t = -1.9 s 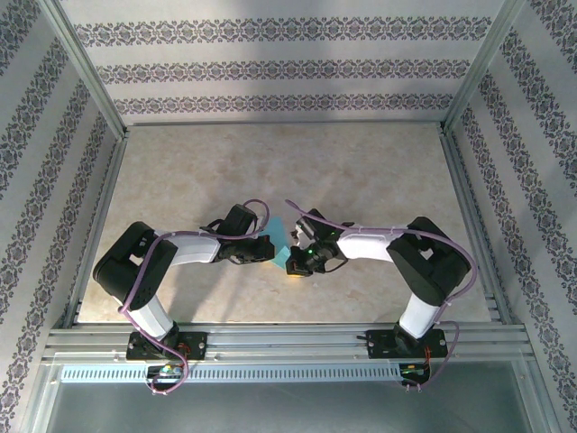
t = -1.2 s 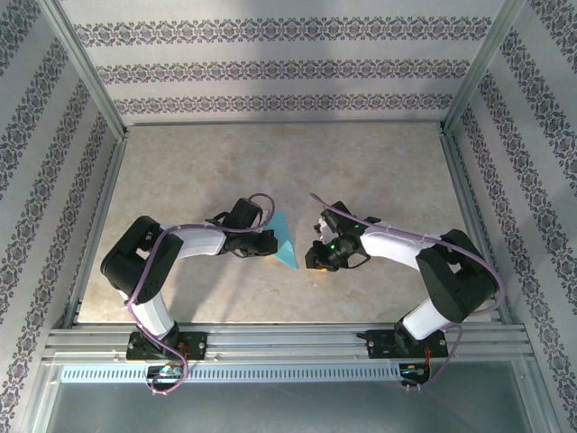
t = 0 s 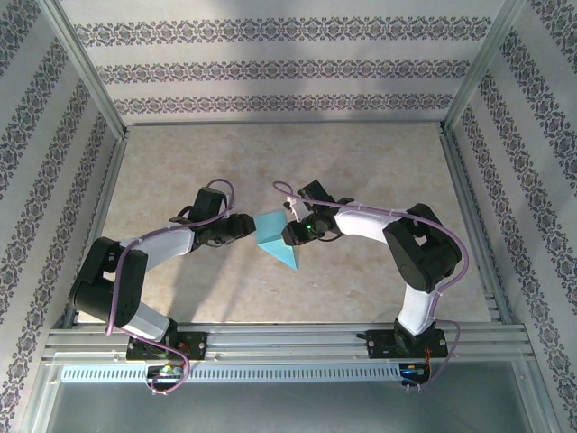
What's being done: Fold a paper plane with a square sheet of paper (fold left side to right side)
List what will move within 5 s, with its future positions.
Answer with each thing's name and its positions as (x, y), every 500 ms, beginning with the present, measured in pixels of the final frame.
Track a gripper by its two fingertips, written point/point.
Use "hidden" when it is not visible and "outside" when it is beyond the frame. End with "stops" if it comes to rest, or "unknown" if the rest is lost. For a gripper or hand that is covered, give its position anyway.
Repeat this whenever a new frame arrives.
robot's left gripper: (244, 232)/(254, 228) (245, 232)/(255, 226) (252, 232)/(261, 226) (260, 228)/(265, 224) (263, 226)/(267, 224) (265, 225)/(269, 222) (268, 222)/(271, 219) (268, 222)/(271, 219) (254, 217)/(261, 212) (230, 226)/(237, 221) (238, 238)/(245, 233)
robot's right gripper: (286, 239)/(292, 237) (291, 236)/(291, 236) (292, 237)/(292, 237) (292, 236)/(292, 236) (290, 238)/(300, 234) (278, 260)/(290, 251) (280, 257)/(292, 248) (284, 254)/(291, 248) (288, 251)/(288, 251) stops

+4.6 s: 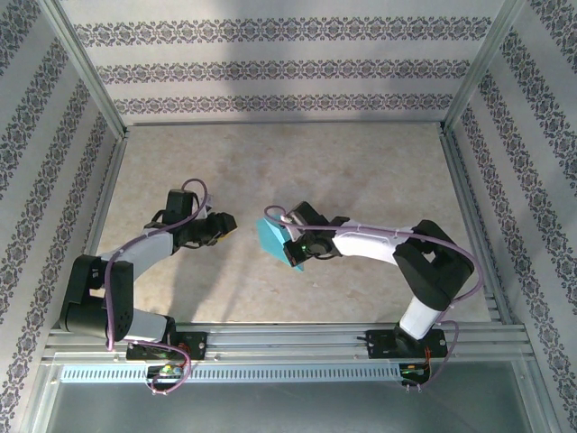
robot's left gripper: (231, 231)/(238, 226) (241, 240)/(248, 235) (261, 243)/(269, 238) (269, 239)/(277, 235) stops
robot's right gripper: (289, 254)/(289, 254) (285, 254)/(285, 254) (283, 255)/(284, 255) (283, 255)/(284, 255) (284, 257)/(284, 257) (283, 255)/(286, 255) (285, 244)/(291, 244) (284, 240)/(290, 241) (282, 243)/(285, 244) (286, 243)/(286, 243) (289, 244)/(289, 244)

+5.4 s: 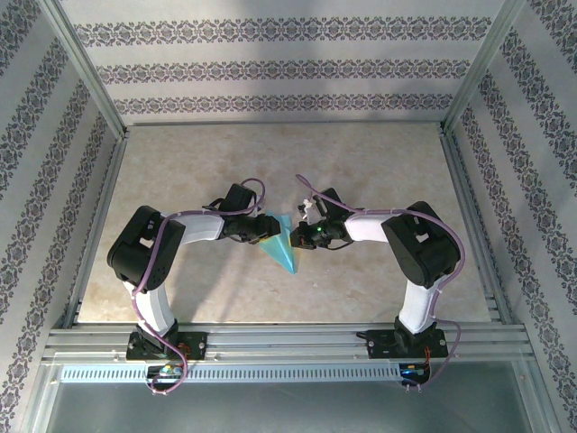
robot's left gripper: (271, 237)/(280, 233) (271, 237)/(280, 233) (271, 236)/(281, 232) (272, 225)/(281, 222) (285, 230)/(286, 230) (284, 235)/(284, 235) stops
robot's right gripper: (290, 244)/(290, 244) (291, 244)/(291, 244) (291, 245)/(291, 245) (291, 245)/(291, 245) (291, 245)/(291, 245) (291, 245)/(291, 245) (290, 245)/(291, 245) (289, 243)/(292, 243) (289, 235)/(290, 235) (285, 260)/(285, 260) (286, 266)/(287, 266)

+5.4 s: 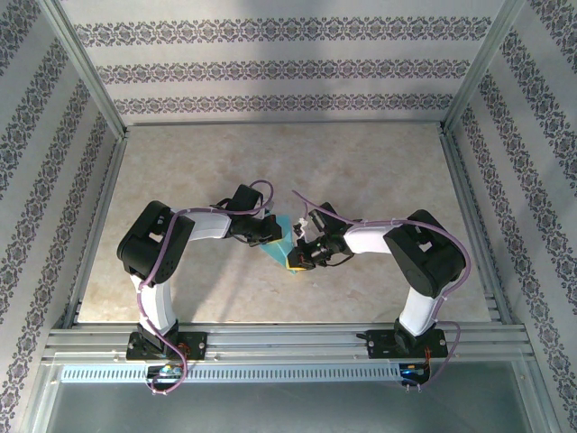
robot's right gripper: (287, 267)/(288, 267) (288, 268)/(288, 268) (287, 269)/(288, 269) (288, 270)/(288, 270) (299, 281)/(299, 281) (291, 260)/(291, 260) stops

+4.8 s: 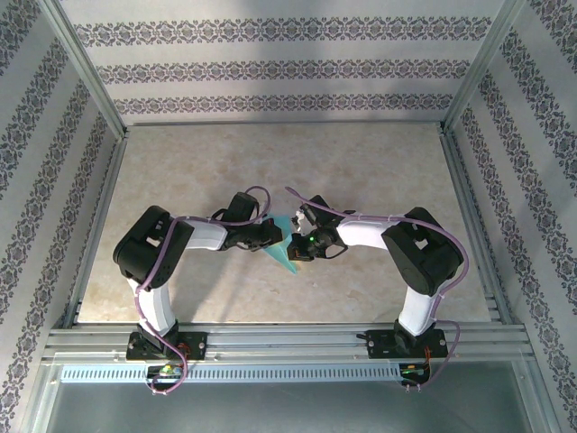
robot's left gripper: (283, 239)/(284, 239) (282, 236)/(282, 236) (272, 222)/(273, 221) (263, 208)/(264, 208) (263, 208)/(264, 208) (275, 225)/(276, 225) stops
robot's right gripper: (290, 259)/(291, 259) (290, 259)/(291, 259) (288, 255)/(288, 255) (288, 254)/(288, 254) (289, 255)/(290, 255) (289, 255)/(289, 255) (288, 249)/(289, 249) (279, 238)/(279, 238) (276, 236)/(277, 236) (278, 239)/(278, 239) (283, 247)/(283, 247)

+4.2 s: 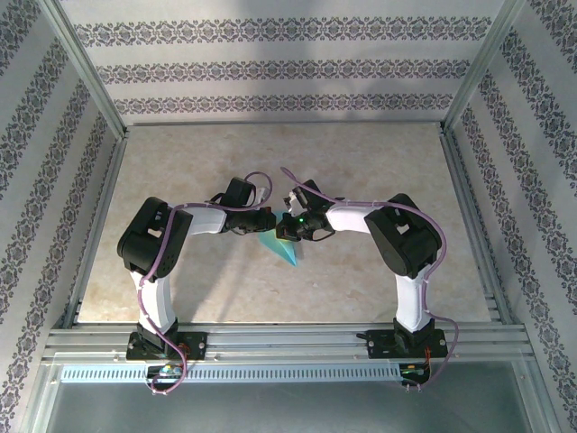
light blue folded paper: (278, 235) (278, 235) (278, 236) (278, 236) (277, 236) (277, 235) (277, 231) (278, 221) (276, 186) (266, 181) (266, 180)
robot's left gripper: (275, 225)/(276, 225) (275, 225)/(276, 225) (275, 225)/(276, 225) (276, 225)/(276, 225) (273, 203)/(278, 203) (246, 210)/(253, 209) (245, 213)/(252, 211) (237, 206)/(248, 203) (249, 182)/(255, 181) (265, 178)/(269, 178) (268, 177)/(268, 177)
robot's right gripper: (277, 237)/(277, 237) (280, 244)/(280, 244) (285, 251)/(285, 251) (292, 261)/(292, 261) (297, 239)/(307, 240) (289, 239)/(297, 239) (286, 237)/(292, 238) (288, 224)/(288, 224) (294, 185)/(294, 185) (281, 185)/(281, 185) (280, 185)/(281, 185)

